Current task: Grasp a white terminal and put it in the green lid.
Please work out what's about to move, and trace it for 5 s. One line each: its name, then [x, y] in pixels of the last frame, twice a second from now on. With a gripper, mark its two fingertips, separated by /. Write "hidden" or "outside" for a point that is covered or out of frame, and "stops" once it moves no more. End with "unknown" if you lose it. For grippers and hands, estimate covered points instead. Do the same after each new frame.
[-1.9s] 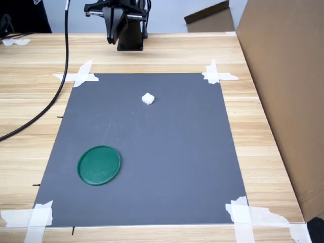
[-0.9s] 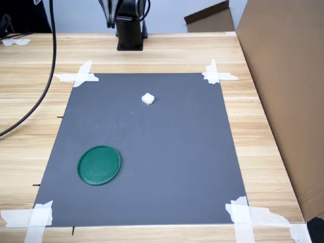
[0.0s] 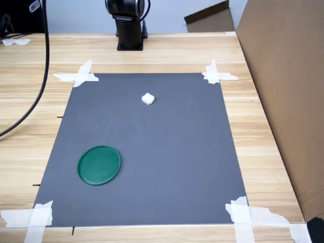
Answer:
gripper: [119, 11]/[119, 11] [126, 11]/[126, 11] [144, 25]/[144, 25] [148, 45]/[144, 48] [160, 44]/[144, 61] [147, 59]/[132, 75] [158, 74]/[141, 92] [155, 78]/[143, 97] [156, 85]/[143, 103] [155, 89]/[142, 107] [155, 92]/[142, 109]

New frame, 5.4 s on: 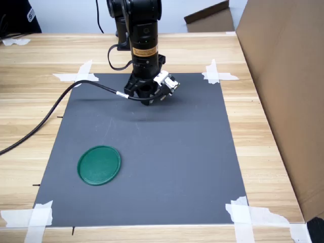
white terminal: [148, 99] [136, 101] [124, 104] [114, 106] hidden hidden hidden hidden [98, 158] stops
gripper: [152, 96]/[145, 104] [155, 89]/[148, 96] [157, 83]/[147, 90] [114, 110]/[100, 118] [95, 139]/[78, 146] [94, 152]/[78, 159] [98, 157]/[83, 164] [108, 154]/[88, 165] [108, 117]/[76, 130] [83, 41]/[83, 41] [113, 20]/[112, 20]

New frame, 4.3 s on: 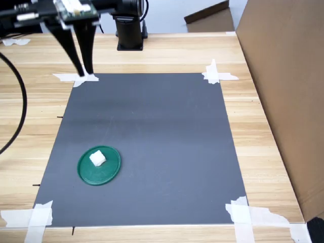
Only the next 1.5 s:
gripper: [89, 75]/[81, 77] outside [122, 36]/[122, 36] [128, 39]/[128, 39]

